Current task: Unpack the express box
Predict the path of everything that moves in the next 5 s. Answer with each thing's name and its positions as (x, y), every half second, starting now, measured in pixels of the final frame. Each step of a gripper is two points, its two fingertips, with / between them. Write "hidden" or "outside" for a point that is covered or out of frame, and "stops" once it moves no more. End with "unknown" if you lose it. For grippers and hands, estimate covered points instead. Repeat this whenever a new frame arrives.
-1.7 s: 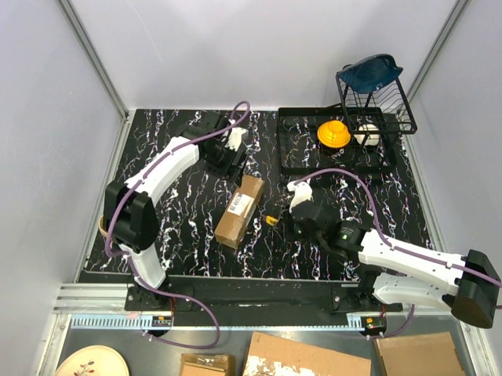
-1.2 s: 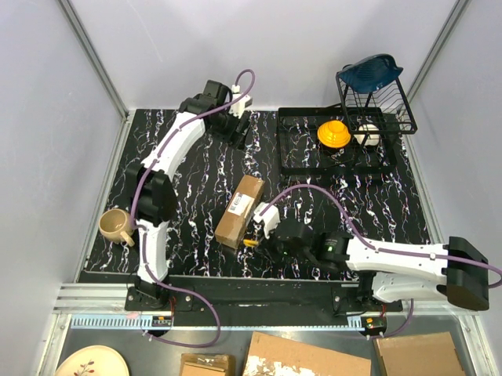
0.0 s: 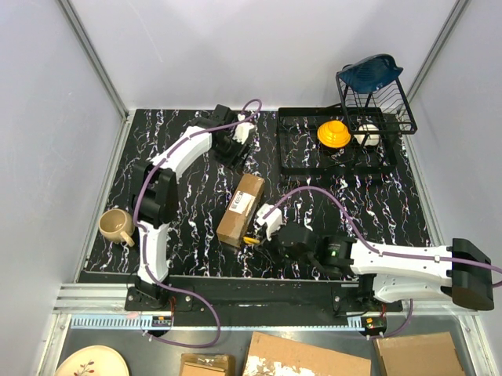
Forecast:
brown cardboard box with white label: (241, 210) (240, 213) (239, 216) (238, 218) (238, 220) (238, 220) (239, 220) (244, 221) (244, 226) (244, 228) (246, 220)
yellow utility knife: (257, 242) (250, 245) (243, 248) (248, 242) (280, 217) (278, 215) (283, 195) (286, 195) (283, 207) (282, 211) (278, 197)
left gripper: (232, 166)/(242, 168) (233, 170)/(242, 172) (233, 173)/(243, 176) (230, 175)/(240, 178) (218, 175)/(228, 177) (224, 190)/(233, 193) (233, 203)/(241, 206) (238, 207)/(246, 212) (237, 213)/(243, 218) (222, 201)/(233, 204) (212, 213)/(226, 217)
right gripper: (258, 245)/(260, 239) (250, 248)/(253, 242) (241, 251)/(246, 246) (246, 245)/(251, 240) (279, 221)/(282, 214) (277, 218)/(280, 212) (282, 199)/(284, 192) (286, 198)/(288, 192) (286, 211)/(287, 204) (283, 215)/(283, 208) (277, 200)/(276, 193)

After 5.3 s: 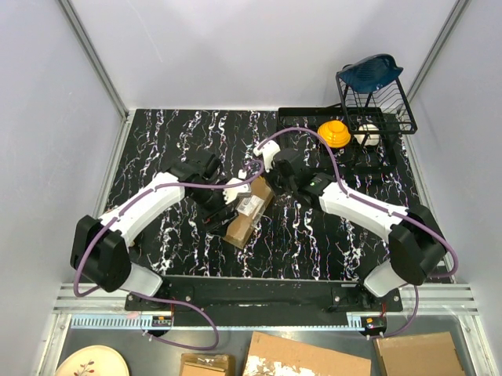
brown cardboard box with white label: (249, 212) (248, 214) (248, 213) (248, 218) (241, 222) (231, 222) stops
yellow utility knife: (274, 186) (276, 189) (277, 188) (284, 201) (288, 219) (286, 233) (286, 226) (288, 209) (266, 211) (244, 213) (233, 214)
left gripper: (210, 229)/(223, 233) (222, 228)/(234, 232) (217, 231)/(229, 234) (206, 227)/(217, 231) (201, 216)/(214, 221) (202, 204)/(217, 209) (207, 203)/(220, 208) (211, 204)/(224, 211) (209, 194)/(224, 201) (196, 192)/(210, 196) (194, 194)/(207, 198)
right gripper: (274, 190)/(272, 183) (276, 192)/(275, 186) (277, 191)/(275, 185) (283, 204)/(283, 198) (286, 222)/(287, 216) (285, 236)/(286, 230) (285, 229)/(286, 223) (287, 212)/(289, 206) (269, 214)/(269, 208) (249, 217)/(248, 210) (236, 217)/(235, 211)

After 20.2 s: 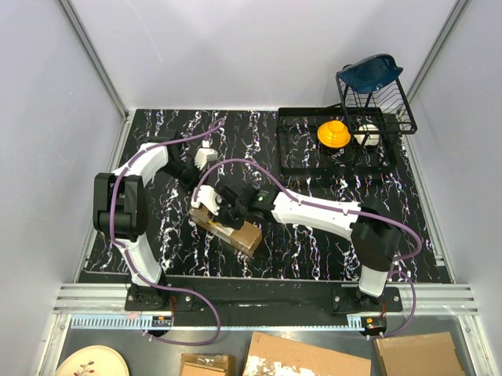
yellow utility knife: (219, 219) (216, 219) (220, 228) (221, 227) (222, 226) (223, 226) (225, 226) (227, 219) (229, 212) (231, 202) (246, 204)
left gripper: (191, 194)/(202, 198) (191, 195)/(202, 199) (178, 197)/(189, 200) (184, 199)/(195, 203) (191, 202)/(202, 205) (193, 204)/(204, 206) (194, 205)/(205, 207) (196, 203)/(207, 205) (198, 201)/(209, 203) (203, 201)/(213, 201) (197, 202)/(210, 204)
right gripper: (219, 222)/(217, 216) (216, 222)/(213, 216) (220, 231)/(219, 225) (220, 230)/(221, 224) (221, 229)/(222, 223) (222, 229)/(224, 223) (224, 229)/(226, 223) (227, 222)/(230, 216) (231, 215)/(233, 209) (233, 205)/(231, 199) (247, 208)/(247, 201)

